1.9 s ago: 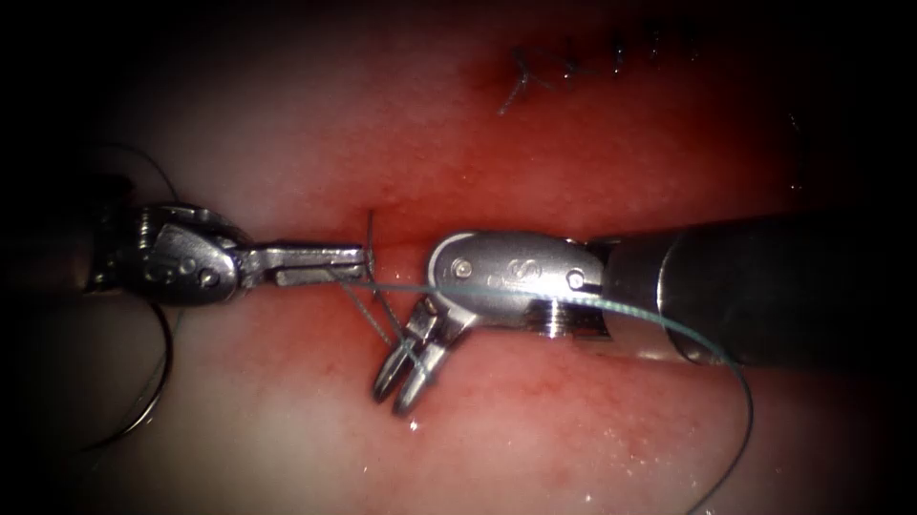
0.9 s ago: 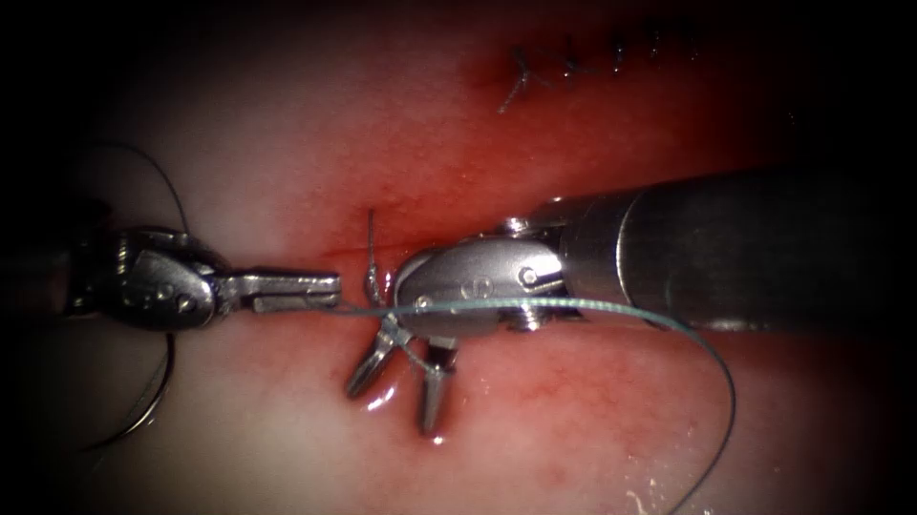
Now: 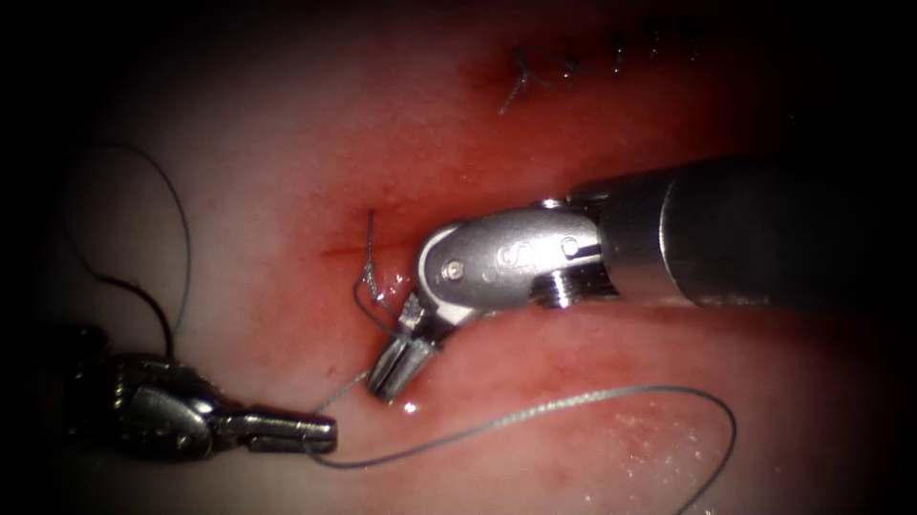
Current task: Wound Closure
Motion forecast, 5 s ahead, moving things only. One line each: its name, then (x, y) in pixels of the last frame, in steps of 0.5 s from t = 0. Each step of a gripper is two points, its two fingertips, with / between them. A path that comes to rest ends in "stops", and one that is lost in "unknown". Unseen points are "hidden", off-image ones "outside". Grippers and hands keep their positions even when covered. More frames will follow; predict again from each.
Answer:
green suture thread: (516, 416) (373, 445) (347, 428) (349, 405) (351, 396) (348, 385) (302, 385) (269, 402) (362, 404) (421, 367) (430, 350)
short suture tail piece: (401, 343) (395, 298) (380, 235) (362, 208) (358, 196) (368, 186) (383, 179) stops
left gripper: (337, 426)/(335, 445) outside outside outside outside outside outside (289, 322)/(281, 351) (303, 253)/(292, 279) (294, 194)/(284, 217) (294, 201)/(285, 221)
right gripper: (372, 391)/(385, 399) (365, 321)/(377, 331) (351, 242)/(364, 252) (332, 210)/(343, 221) (327, 195)/(337, 208) (329, 166)/(352, 206) (344, 129)/(379, 219) (319, 165)/(331, 225) (241, 259)/(245, 277) (228, 309)/(236, 327) (276, 264)/(281, 285)

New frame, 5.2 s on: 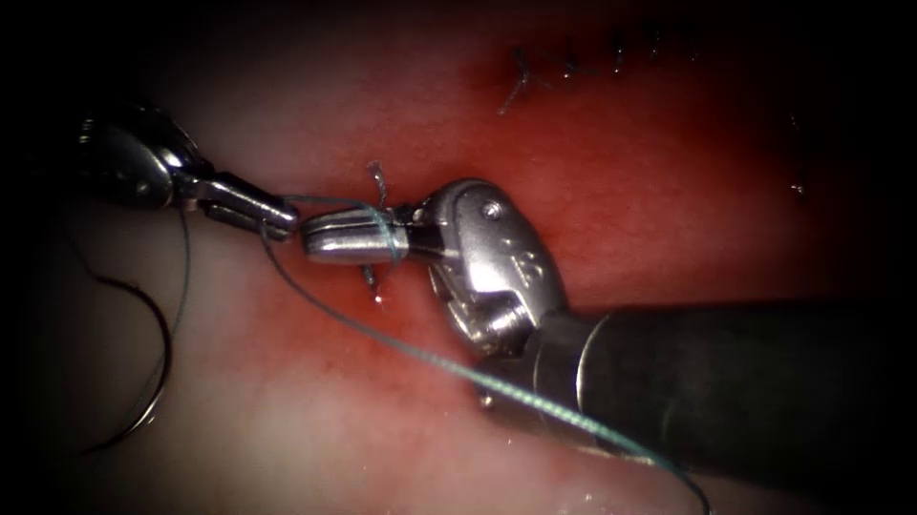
green suture thread: (430, 358) (450, 364) (469, 371) (486, 388) (512, 419) (527, 420) (542, 420) (539, 412) (507, 389) (464, 325) (431, 204)
short suture tail piece: (380, 186) (389, 196) (395, 204) (390, 201) (396, 205) (396, 209) (396, 212) (395, 210) (393, 199) (393, 219) (401, 279)
left gripper: (298, 216)/(289, 235) (319, 240)/(310, 258) (344, 270)/(336, 289) (381, 320)/(375, 338) (401, 334)/(394, 353) (416, 340)/(410, 359) (431, 346)/(425, 364) (417, 339)/(412, 357) (360, 312)/(355, 331) (286, 217)/(283, 235) (257, 100)/(256, 117)
right gripper: (304, 227)/(307, 250) (308, 251)/(311, 272) (313, 249)/(315, 268) (328, 175)/(323, 197) (353, 198)/(331, 239) (363, 195)/(333, 233) (374, 192)/(334, 227) (377, 184)/(342, 212) (371, 169)/(358, 183) (373, 194)/(369, 204) (389, 265)/(386, 275)

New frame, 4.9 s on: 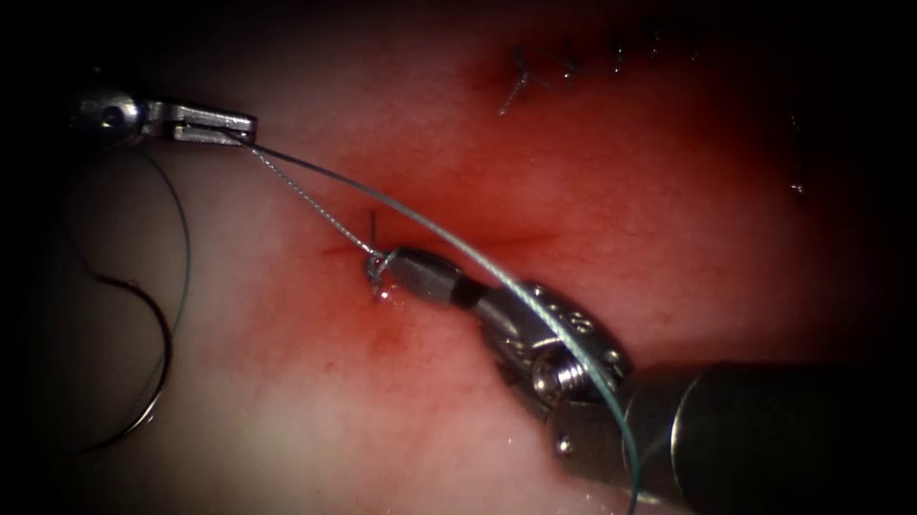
green suture thread: (423, 220) (466, 139) (509, 112) (524, 114) (528, 130) (530, 149) (531, 168) (590, 146) (628, 137) (643, 147) (655, 161)
short suture tail piece: (400, 270) (408, 313) (400, 329) (387, 345) (391, 334) (399, 318) (407, 301) stops
left gripper: (256, 124)/(255, 142) (261, 3)/(258, 19) outside outside outside outside outside outside outside outside outside
right gripper: (385, 255)/(383, 265) (403, 306)/(398, 316) (394, 318)/(390, 328) (379, 341)/(374, 353) (368, 365)/(363, 376) (358, 387)/(353, 400) (349, 410)/(343, 423) (359, 379)/(342, 430) (383, 247)/(355, 325) (356, 199)/(329, 268) (316, 178)/(293, 230)

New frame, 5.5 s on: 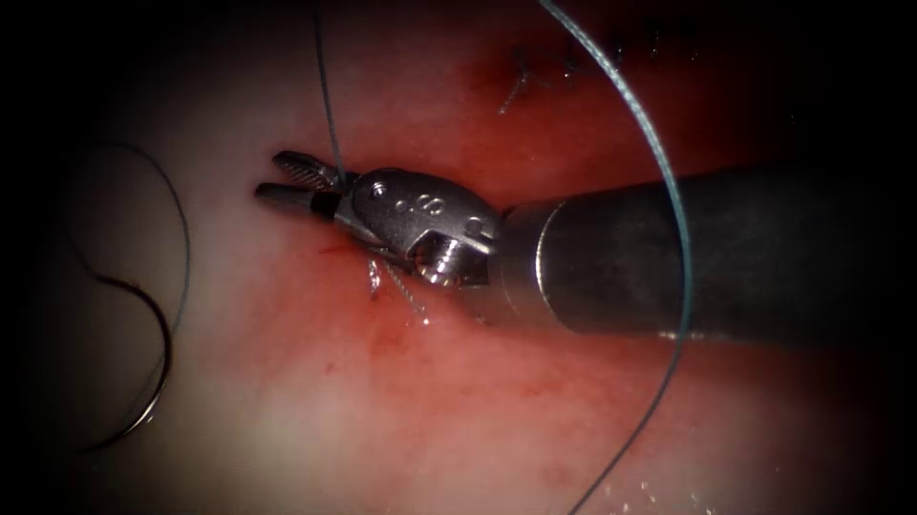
green suture thread: (668, 175) (723, 147) (729, 146) (746, 158) (758, 126) (759, 117) stops
short suture tail piece: (411, 302) (411, 301) (411, 300) (411, 300) (411, 300) (411, 300) (413, 303) (401, 311) (378, 317) (359, 311) (349, 306)
left gripper: outside outside (676, 102)/(675, 129) (697, 108)/(693, 125) outside (427, 205)/(423, 283) (422, 253)/(418, 319) (427, 295)/(425, 330) (423, 308)/(424, 318) (385, 306)/(386, 318) (364, 302)/(365, 316)
right gripper: (275, 157)/(256, 192) (439, 158)/(413, 228) (696, 115)/(654, 185) outside (734, 114)/(689, 216) (662, 152)/(640, 261) (605, 181)/(592, 293) (582, 196)/(569, 302) (570, 207)/(558, 309) (467, 232)/(467, 328) (348, 241)/(361, 333)

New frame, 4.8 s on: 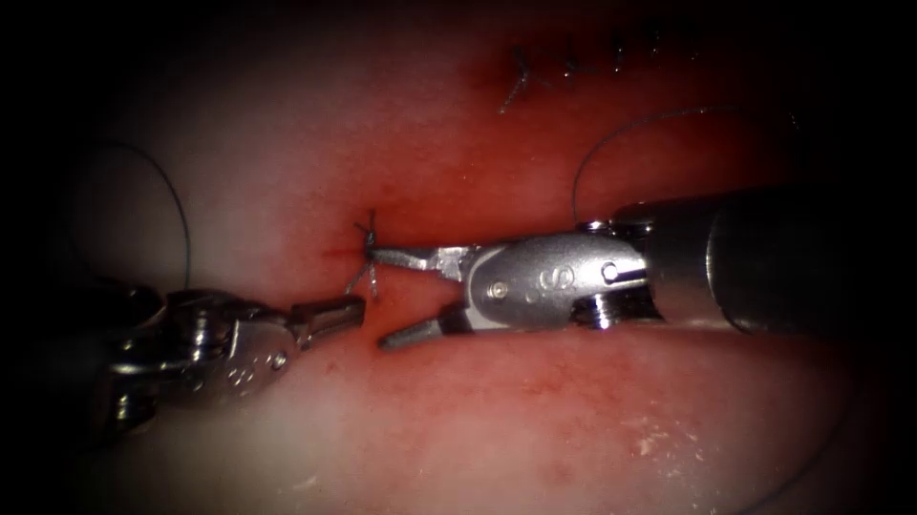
curved needle with thread: (155, 363) (155, 363) (155, 363) (155, 363) (155, 363) (155, 363) (155, 363) (155, 363) (185, 351) (227, 235) (383, 109)
short suture tail piece: (348, 306) (351, 306) (352, 306) (352, 312) (342, 337) (314, 394) (304, 418) stops
left gripper: (362, 302)/(364, 316) (365, 302)/(367, 316) (369, 301)/(372, 315) (371, 309)/(374, 323) (365, 340)/(367, 355) (303, 411)/(307, 451) (225, 432)/(238, 502) (149, 365)/(182, 443) (175, 403)/(186, 439) (190, 304)/(198, 329) (345, 167)/(356, 191)
right gripper: (368, 253)/(380, 343) (318, 223)/(332, 318) (288, 222)/(303, 306) (277, 240)/(285, 288) (284, 237)/(286, 275) (340, 176)/(337, 270) (377, 155)/(367, 254) (377, 160)/(368, 257) (377, 162)/(368, 259) (467, 118)/(446, 225) (583, 94)/(540, 183)

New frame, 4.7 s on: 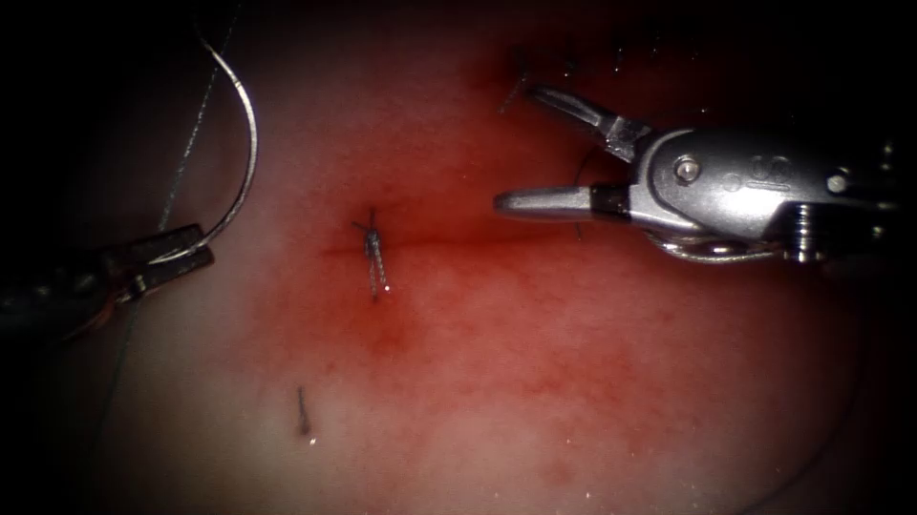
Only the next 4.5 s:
curved needle with thread: (239, 162) (479, 74) (433, 122) (435, 132) (437, 142) (450, 145) (454, 157) (488, 196) (519, 226) (553, 240)
left gripper: (201, 232)/(212, 257) (441, 123)/(451, 147) (400, 177)/(411, 200) (400, 184)/(412, 207) (400, 190)/(413, 215) (407, 196)/(421, 220) (368, 160)/(427, 259) (406, 207)/(467, 339) (446, 249)/(509, 405) (458, 195)/(536, 322)
right gripper: (526, 90)/(496, 203) (620, 96)/(569, 169) (545, 123)/(483, 180) (512, 119)/(450, 166) (479, 116)/(417, 152) (461, 96)/(405, 126) (430, 110)/(426, 122) (446, 127)/(441, 149) (461, 137)/(458, 170) (493, 143)/(491, 175)

